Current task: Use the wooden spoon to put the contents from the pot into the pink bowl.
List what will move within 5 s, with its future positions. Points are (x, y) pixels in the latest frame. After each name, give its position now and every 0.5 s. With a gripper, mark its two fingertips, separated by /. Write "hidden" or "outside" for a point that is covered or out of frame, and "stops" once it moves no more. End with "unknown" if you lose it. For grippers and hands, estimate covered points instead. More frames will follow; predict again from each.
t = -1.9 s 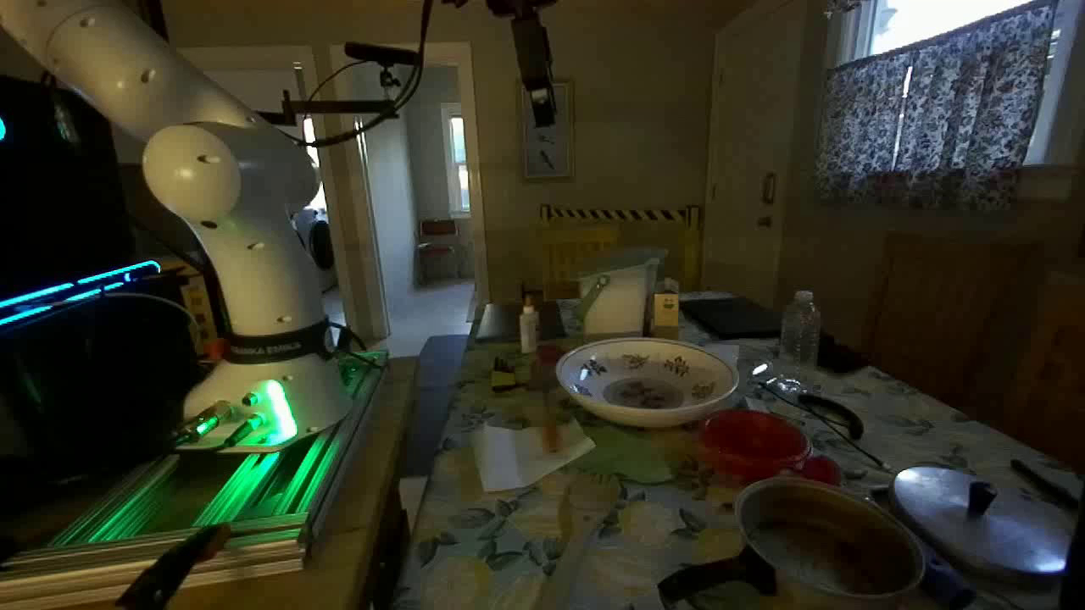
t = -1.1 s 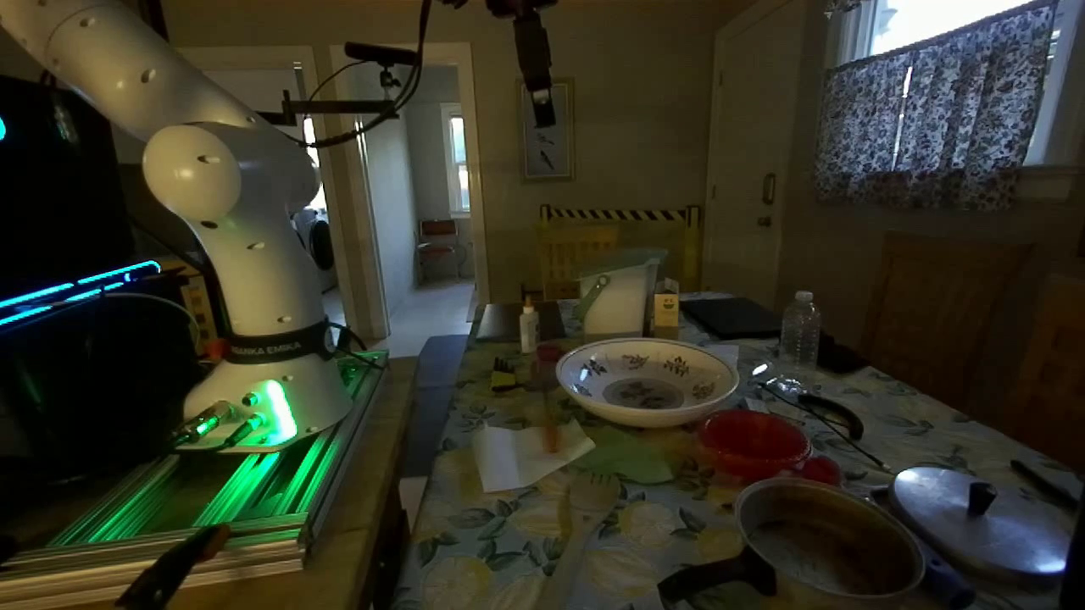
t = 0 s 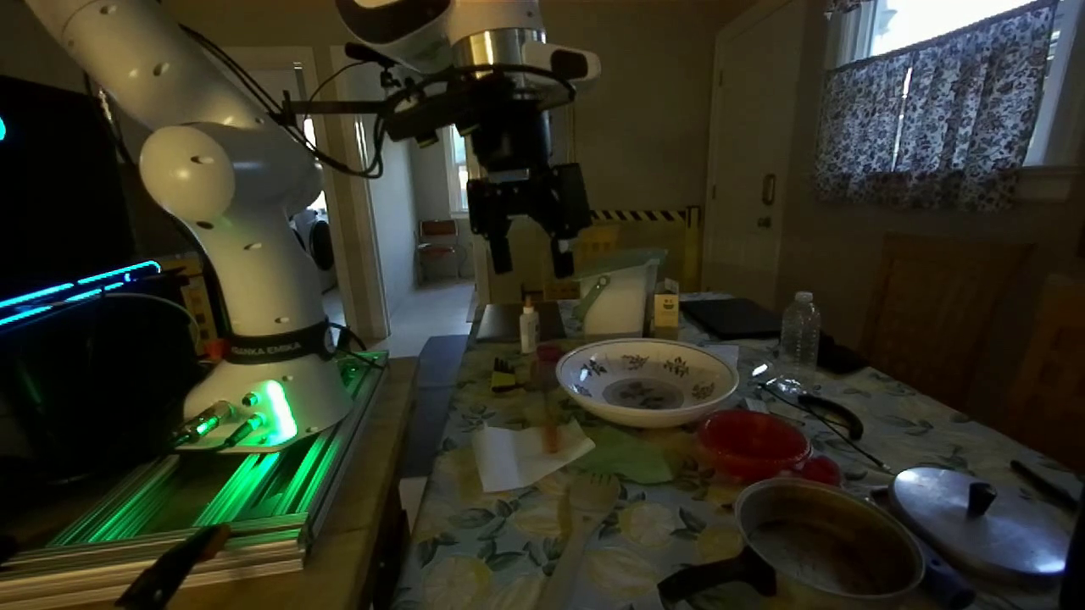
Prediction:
gripper: (563, 276)/(507, 273) (576, 312)/(521, 304) (599, 306)/(539, 304) (627, 372)/(557, 368) (621, 417)/(550, 408) (602, 445)/(528, 437) (610, 472)/(536, 465) (623, 528)/(549, 513) (619, 534)/(545, 519) (607, 543)/(534, 529) (609, 552)/(540, 539)

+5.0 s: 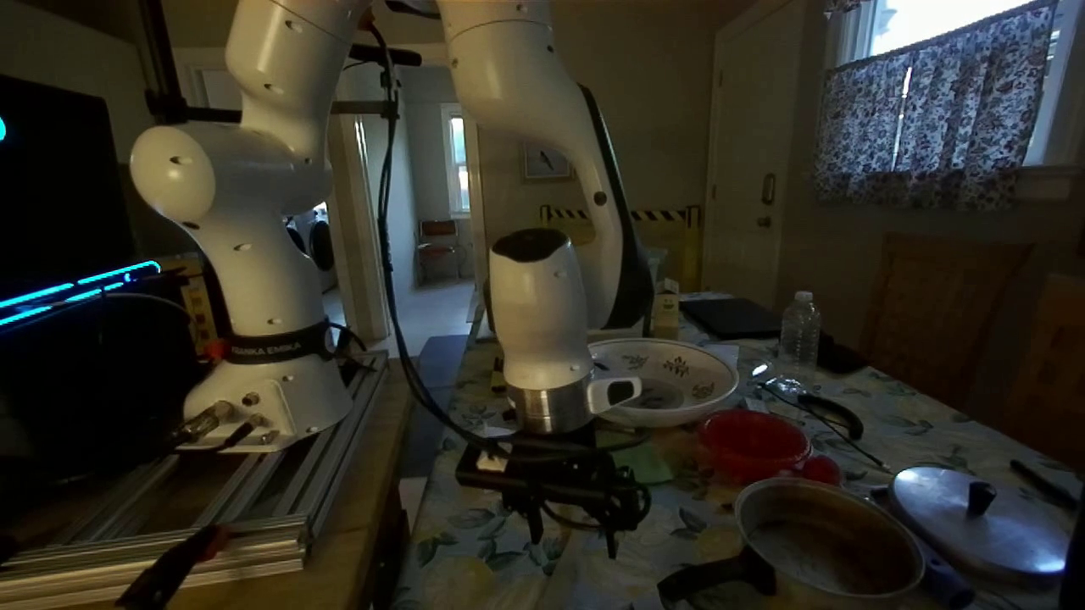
wooden slotted spoon: (575, 544) (574, 546) (573, 547) (555, 550) (539, 552) stops
gripper: (609, 552)/(540, 539) (597, 561)/(564, 554) (594, 565)/(566, 559) (590, 564)/(570, 560) (548, 559)/(528, 553) (557, 545)/(538, 538) (560, 538)/(531, 527) (559, 532)/(518, 519) (552, 543)/(510, 532) (553, 556)/(518, 548) (547, 565)/(529, 561)

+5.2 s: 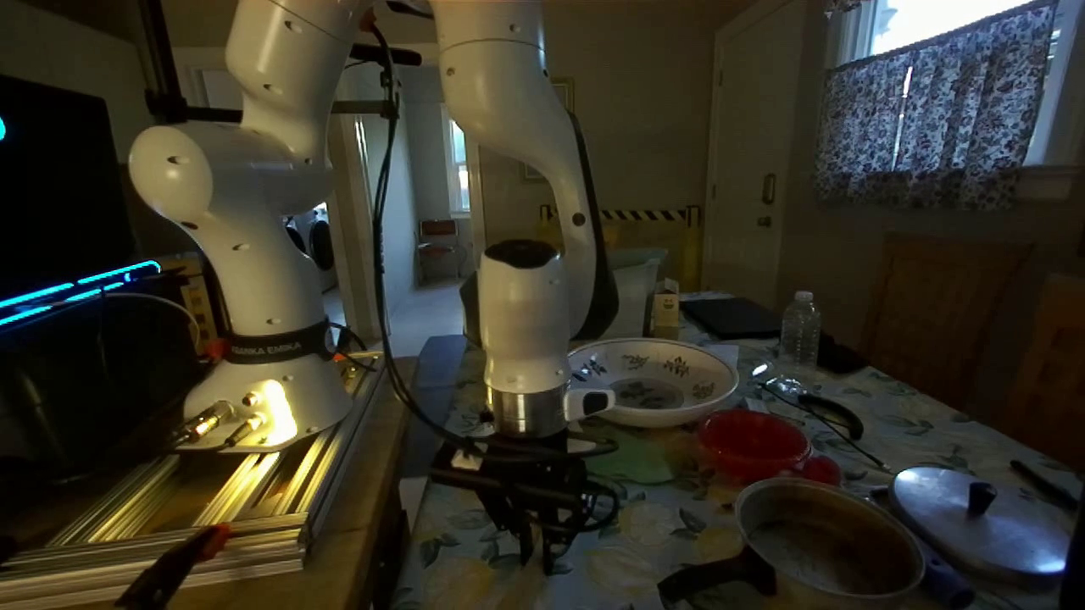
wooden slotted spoon: (537, 551) (542, 547) (558, 541) (644, 511) (720, 486) (735, 501) (785, 532) (830, 563) (855, 572) stops
gripper: (547, 565)/(529, 561) (555, 550)/(537, 546) (575, 542)/(557, 535) (654, 519)/(635, 510) (739, 489)/(717, 481) (747, 504)/(724, 495) (817, 522)/(788, 515) (864, 572)/(829, 567) (893, 595)/(855, 592) (905, 596)/(868, 597) (898, 595)/(863, 598)

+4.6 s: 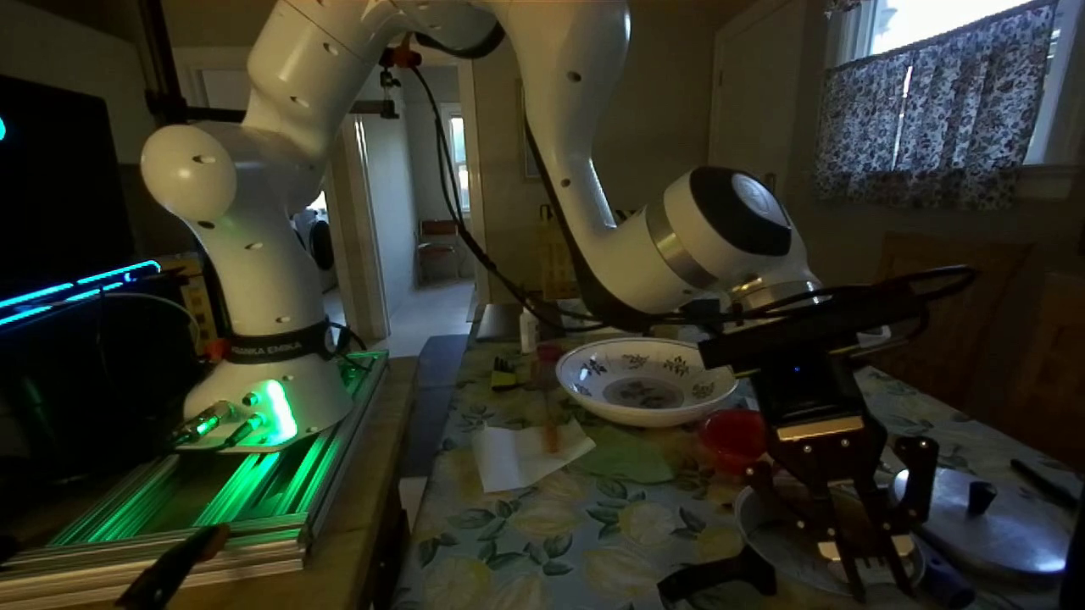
wooden slotted spoon: (866, 574) (859, 569) (853, 568) (841, 571) (830, 570) (824, 560) (820, 541) (817, 513) (815, 486) (807, 462) (799, 440)
metal pot with black handle: (822, 547) (822, 547) (822, 547) (824, 547) (826, 548) (831, 545) (837, 539) stops
gripper: (906, 596)/(870, 598) (894, 594)/(860, 597) (885, 592)/(854, 595) outside (857, 595)/(828, 595) (850, 596)/(820, 592) (839, 571)/(812, 564) (846, 530)/(820, 524) (841, 487)/(815, 483) (820, 462)/(797, 460) (811, 449)/(789, 450)

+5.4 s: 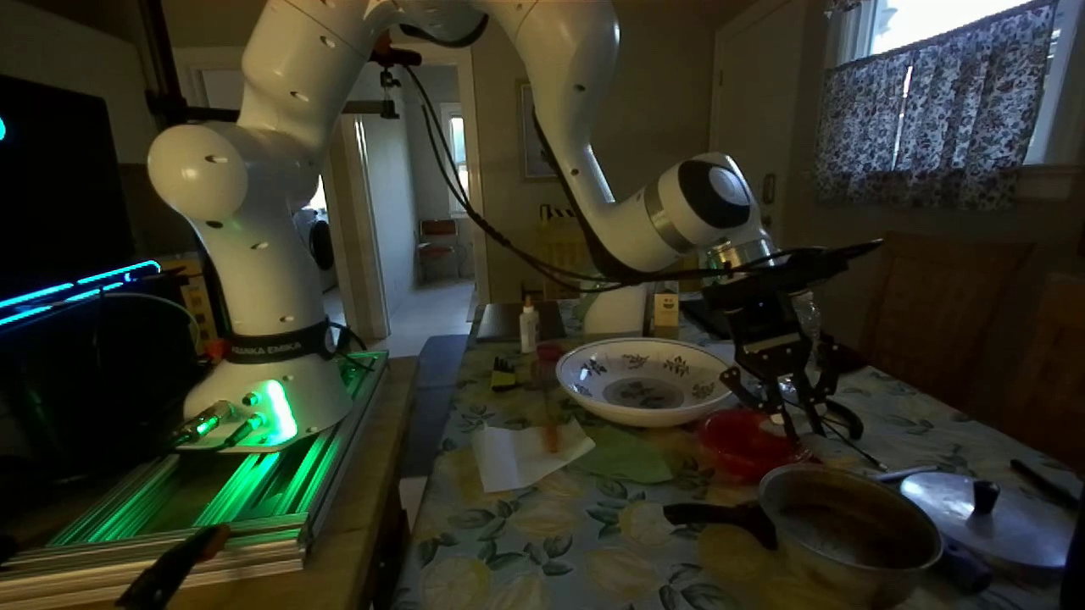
wooden slotted spoon: (800, 422) (811, 412) (822, 402) (821, 386) (807, 370) (784, 380) (756, 416) (732, 451) (756, 454) (814, 471) (799, 504)
gripper: (820, 439)/(799, 444) (826, 428)/(809, 436) (835, 403)/(822, 414) (835, 380)/(825, 392) (809, 368)/(797, 380) (797, 364)/(784, 376) (795, 384)/(775, 393) (745, 440)/(724, 442) (783, 449)/(761, 444) (855, 467)/(827, 459) (830, 502)/(804, 492)

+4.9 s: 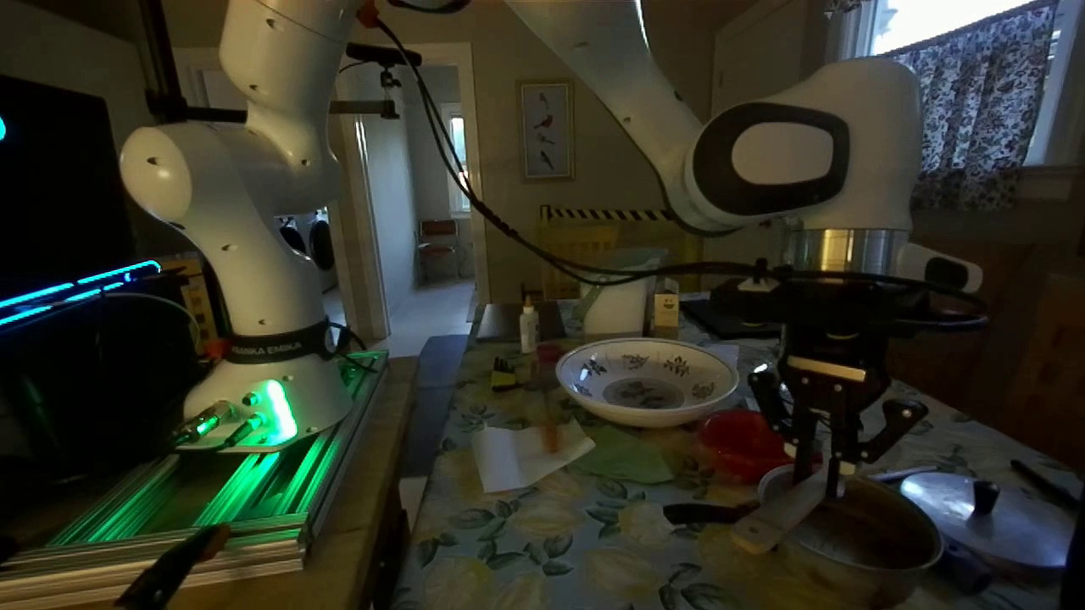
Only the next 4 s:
wooden slotted spoon: (802, 498) (786, 533) (787, 546) (797, 548) (812, 550) (824, 554) stops
gripper: (833, 498)/(806, 488) (815, 534)/(789, 522) (808, 558)/(782, 545) (816, 552)/(790, 539) (821, 557)/(794, 544) (842, 568)/(814, 555) (883, 575)/(805, 543) (906, 525)/(799, 483) (921, 394)/(819, 368)

